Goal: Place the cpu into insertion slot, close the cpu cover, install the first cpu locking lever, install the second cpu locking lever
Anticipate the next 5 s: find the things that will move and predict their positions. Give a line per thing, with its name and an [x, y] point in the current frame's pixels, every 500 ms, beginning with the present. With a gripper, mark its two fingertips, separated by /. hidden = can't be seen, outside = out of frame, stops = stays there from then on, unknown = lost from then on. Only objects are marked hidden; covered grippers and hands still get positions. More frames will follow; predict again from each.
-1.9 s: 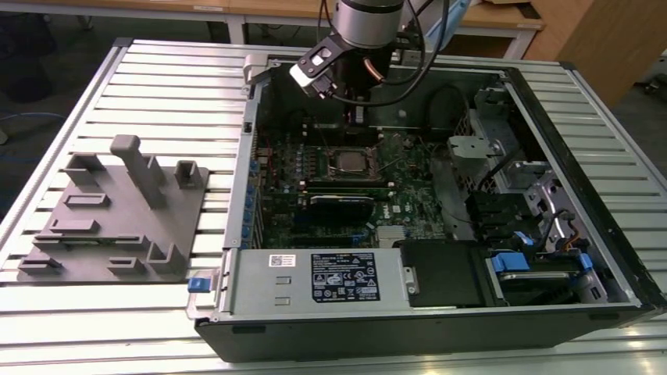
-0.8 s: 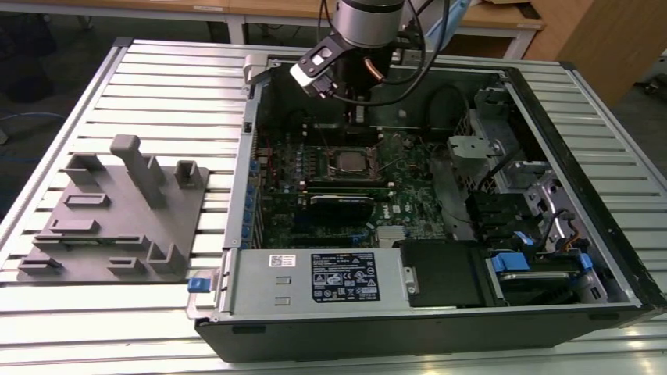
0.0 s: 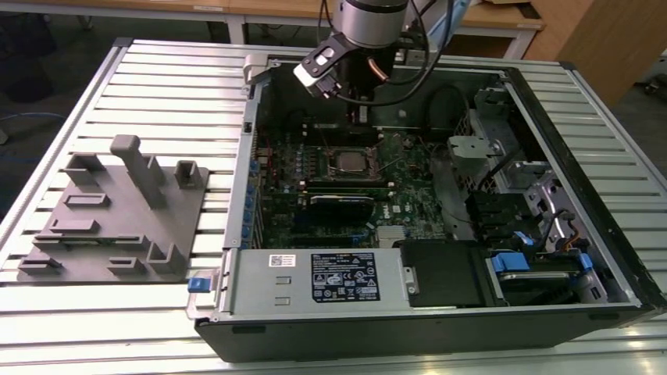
gripper: [353, 145]/[353, 144] [356, 145]/[356, 144] [358, 145]/[358, 144] [361, 145]/[361, 145] [364, 145]/[364, 145] [367, 145]/[367, 145] stops

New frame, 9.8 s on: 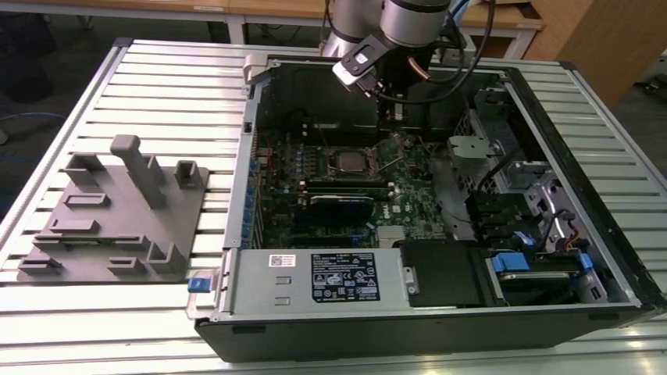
gripper: [382, 141]/[382, 140] [384, 141]/[384, 141] [389, 141]/[389, 141] [394, 141]/[394, 141] [398, 141]/[398, 141] [403, 141]/[403, 141] [408, 141]/[408, 141] [414, 142]/[414, 142] stops

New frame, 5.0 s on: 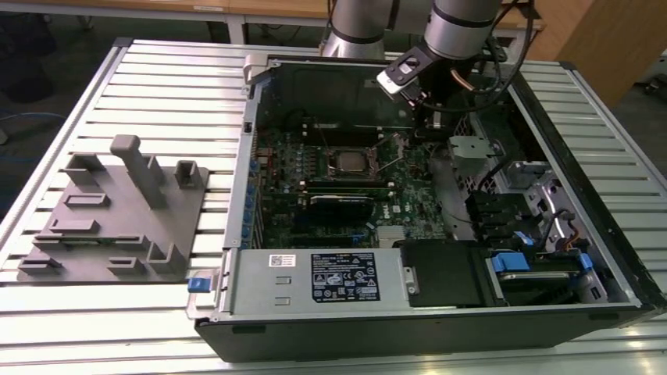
gripper: [415, 147]/[415, 146] [415, 147]/[415, 147] [415, 147]/[415, 147] [413, 147]/[413, 147] [411, 147]/[411, 147] [409, 148]/[409, 148] [408, 148]/[408, 148] [405, 148]/[405, 148] [401, 148]/[401, 148] [395, 148]/[395, 148] [389, 148]/[389, 148]

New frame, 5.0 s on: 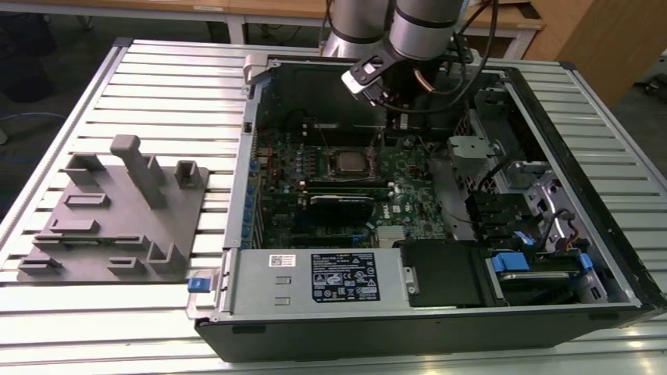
metal CPU socket cover: [377, 147] [374, 146] [364, 152] [351, 161] stops
gripper: [389, 148]/[389, 148] [384, 148]/[384, 148] [378, 148]/[378, 148] [371, 148]/[371, 148] stops

